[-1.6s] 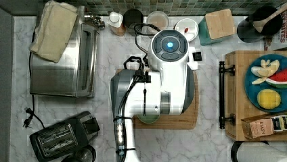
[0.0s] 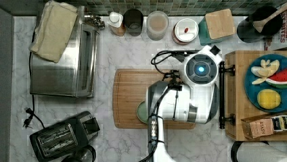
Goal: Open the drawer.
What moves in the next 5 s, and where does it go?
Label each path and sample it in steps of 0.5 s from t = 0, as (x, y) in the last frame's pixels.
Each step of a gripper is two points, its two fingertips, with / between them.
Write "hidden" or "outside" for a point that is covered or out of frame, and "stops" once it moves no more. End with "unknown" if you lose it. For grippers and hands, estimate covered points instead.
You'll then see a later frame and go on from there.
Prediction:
wooden drawer with black handle: (252, 95) (252, 95) (252, 95) (252, 95) (252, 95) (252, 95) (252, 95) (252, 95) (252, 95) (242, 95) (232, 95)
gripper: (201, 75)/(179, 74) (223, 84)/(201, 83) (227, 84)/(206, 83) (223, 82)/(202, 83) (228, 83)/(207, 84) (229, 84)/(208, 85) (229, 85)/(209, 84) (227, 91)/(208, 89) (226, 96)/(208, 93) (220, 96)/(203, 91) (196, 94)/(179, 88)

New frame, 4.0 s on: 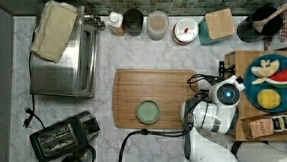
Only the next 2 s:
wooden drawer with black handle: (252, 95) (242, 95) (232, 95) (219, 95) (207, 94)
gripper: (226, 96)/(208, 93) (220, 96)/(203, 91) (196, 94)/(179, 88) (176, 94)/(159, 90) (176, 95)/(159, 91)

